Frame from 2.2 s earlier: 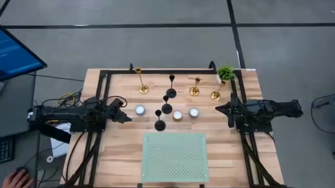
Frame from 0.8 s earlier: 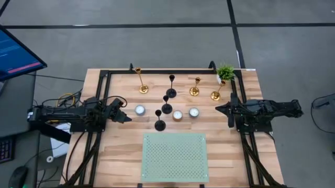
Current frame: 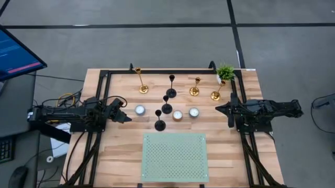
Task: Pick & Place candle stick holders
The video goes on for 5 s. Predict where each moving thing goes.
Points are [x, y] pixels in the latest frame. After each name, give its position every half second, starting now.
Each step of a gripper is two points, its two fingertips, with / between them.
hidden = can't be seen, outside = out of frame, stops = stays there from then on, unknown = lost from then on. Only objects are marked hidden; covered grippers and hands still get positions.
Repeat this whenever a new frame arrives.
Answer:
left gripper: [132, 120]/[132, 121] [133, 116]/[133, 117] [137, 108]/[137, 109] [136, 97]/[136, 98] [137, 84]/[137, 86] [146, 80]/[147, 82] [137, 76]/[140, 81] [133, 74]/[138, 81] [136, 75]/[142, 83] [139, 76]/[144, 80] [142, 72]/[144, 74]

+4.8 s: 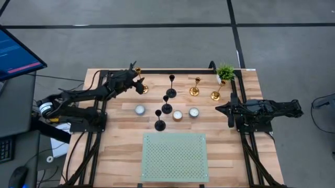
tall gold candlestick holder: [142, 82] [142, 73] [144, 74] [151, 92] [155, 109] [154, 126] [153, 131] [152, 132] [152, 133] stops
left gripper: [142, 75]/[144, 78] [141, 66]/[143, 68] [144, 67]/[144, 69] [150, 85]/[151, 86] [156, 102]/[156, 104] [158, 120]/[158, 122] [158, 124]/[158, 126] [157, 126]/[158, 128] [157, 129]/[158, 131] stops

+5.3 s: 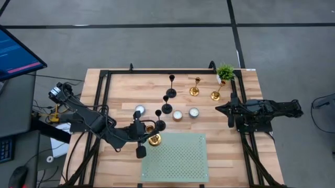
left gripper: [159, 130]/[159, 132] [158, 130]/[159, 132] [157, 128]/[157, 130] [156, 128]/[156, 130] [155, 128]/[156, 130] [156, 127]/[157, 130] [156, 127]/[157, 130] [156, 125]/[158, 131] [155, 122]/[158, 131] [152, 120]/[154, 132] [147, 123]/[148, 135]

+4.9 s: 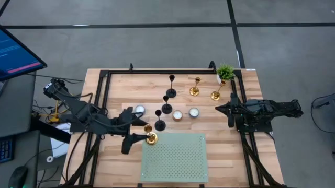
left gripper: [149, 124]/[150, 136] [139, 119]/[140, 129] [132, 105]/[135, 114] [132, 85]/[137, 93] [132, 77]/[136, 85] [131, 75]/[135, 83] [129, 75]/[133, 82] [125, 74]/[130, 81] stops
right gripper: [215, 108]/[215, 109] [215, 108]/[215, 109] [215, 108]/[215, 109] [215, 108]/[215, 109] [215, 108]/[215, 109] [215, 107]/[215, 108] [217, 101]/[217, 102] [223, 89]/[223, 90] [229, 81]/[228, 82] [225, 69]/[221, 74] [225, 74]/[222, 82]

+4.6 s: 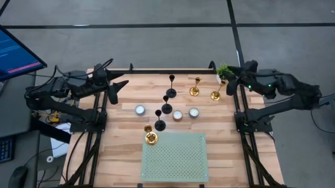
right gripper: [227, 66]/[222, 73] [224, 76]/[222, 85] [223, 77]/[224, 85] [223, 78]/[225, 86] [222, 78]/[225, 86] [221, 77]/[225, 84] [220, 75]/[224, 83] stops

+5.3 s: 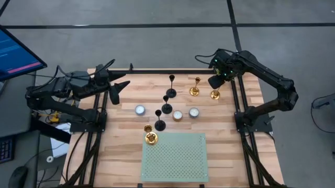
medium gold candlestick holder: [218, 90] [218, 90] [218, 90] [218, 90] [218, 90] [218, 91] [209, 88] [201, 100] [195, 120] [191, 125] [188, 130]
right gripper: [218, 77]/[225, 83] [218, 77]/[225, 83] [218, 80]/[224, 86] [218, 81]/[223, 86] [219, 85]/[221, 87] [220, 85]/[222, 87] [215, 82]/[217, 84] [209, 93]/[210, 95] [203, 110]/[204, 112] [198, 116]/[200, 118] [194, 121]/[195, 123]

